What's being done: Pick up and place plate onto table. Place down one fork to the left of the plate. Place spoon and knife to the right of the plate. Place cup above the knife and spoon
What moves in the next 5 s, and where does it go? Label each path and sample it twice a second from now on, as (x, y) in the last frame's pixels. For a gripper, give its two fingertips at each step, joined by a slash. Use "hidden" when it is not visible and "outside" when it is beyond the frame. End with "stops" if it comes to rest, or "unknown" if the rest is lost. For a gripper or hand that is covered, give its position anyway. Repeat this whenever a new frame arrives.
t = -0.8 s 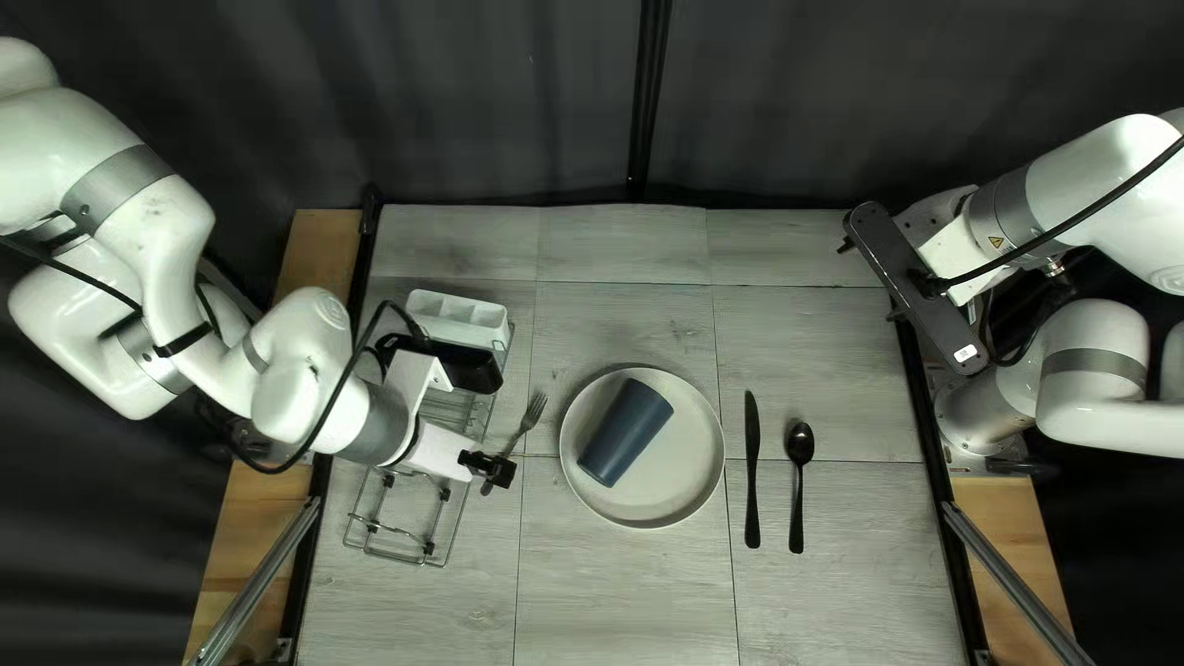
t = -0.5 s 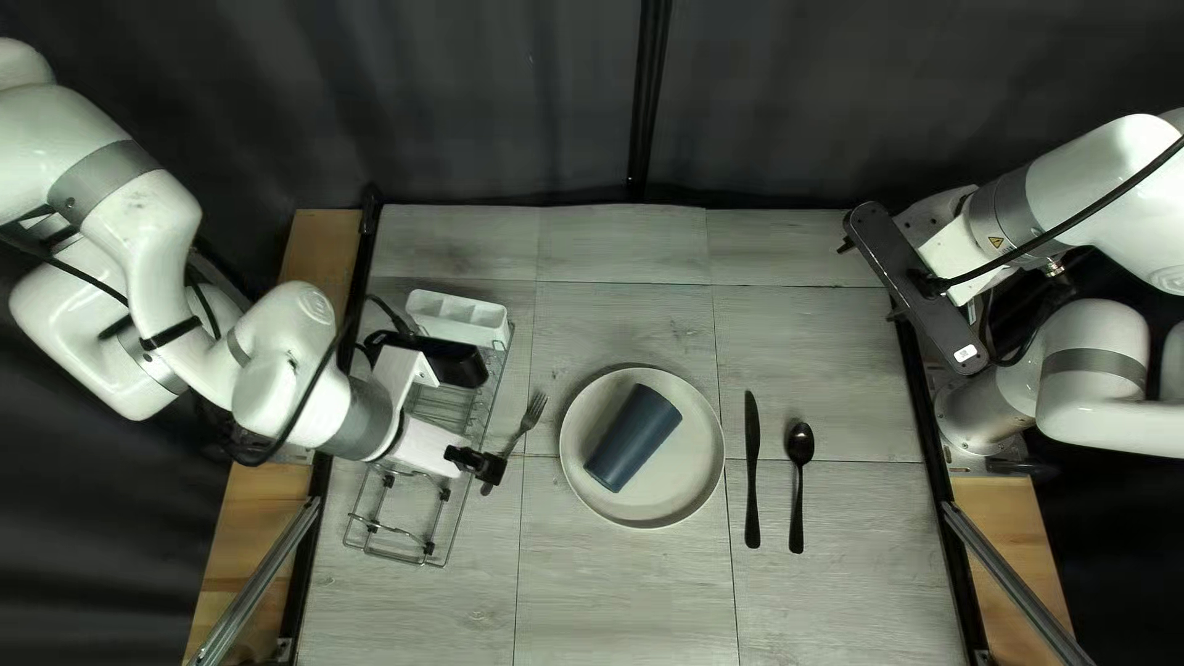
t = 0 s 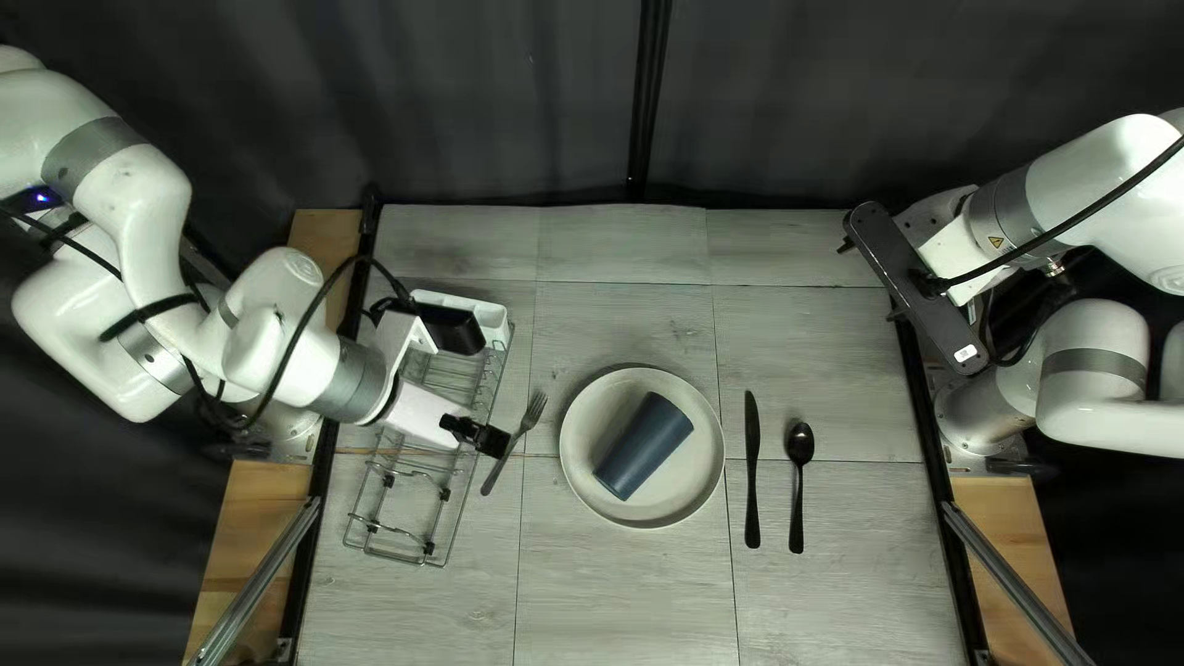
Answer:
blue cup: (644, 446) (641, 443) (632, 436) (621, 429) (616, 425) (617, 426) (623, 431) (635, 437) (640, 442) (640, 442) (679, 427)
robot's left gripper: (450, 428)/(496, 446) (457, 380)/(490, 408) stops
robot's right gripper: (896, 308)/(851, 245) (896, 308)/(851, 245) (896, 308)/(851, 245) (895, 309)/(849, 246) (849, 344)/(812, 281) (765, 388)/(737, 331) (720, 412)/(697, 358) (700, 444)/(676, 391) (680, 450)/(675, 440) (687, 455)/(687, 455) (729, 430)/(729, 430)

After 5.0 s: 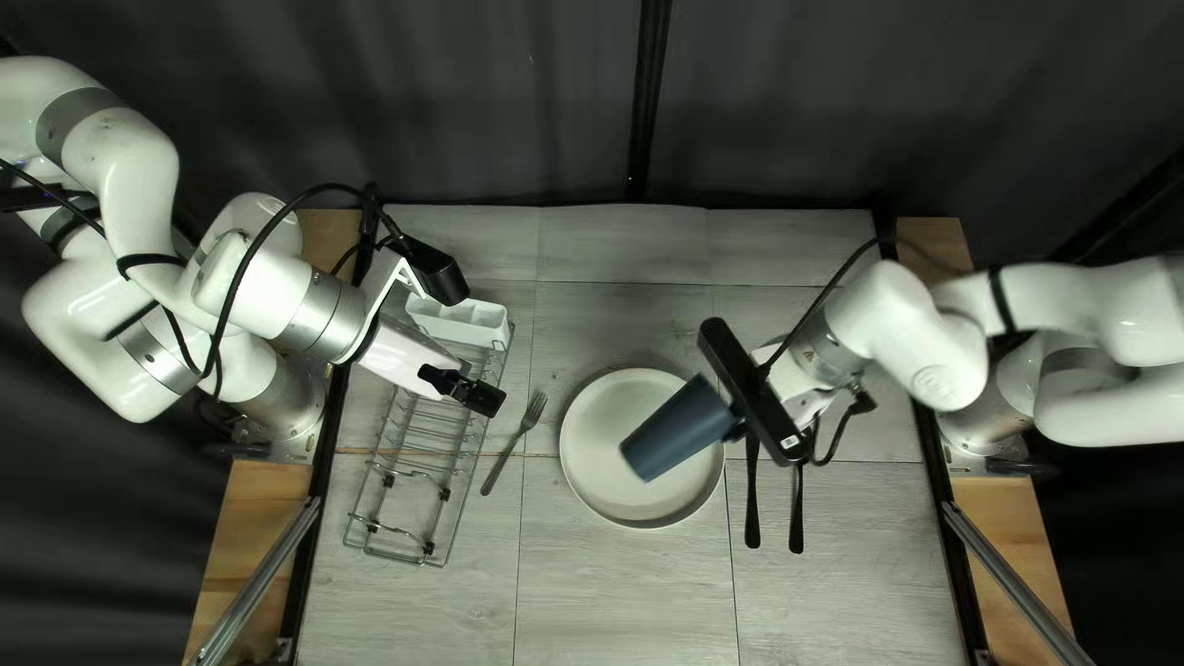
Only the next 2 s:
blue cup: (679, 427) (728, 365) (752, 324) (740, 314) (728, 304)
robot's right gripper: (728, 431)/(728, 431) (786, 341)/(786, 341) (777, 288)/(777, 288) (758, 282)/(758, 282) (755, 313)/(741, 258)

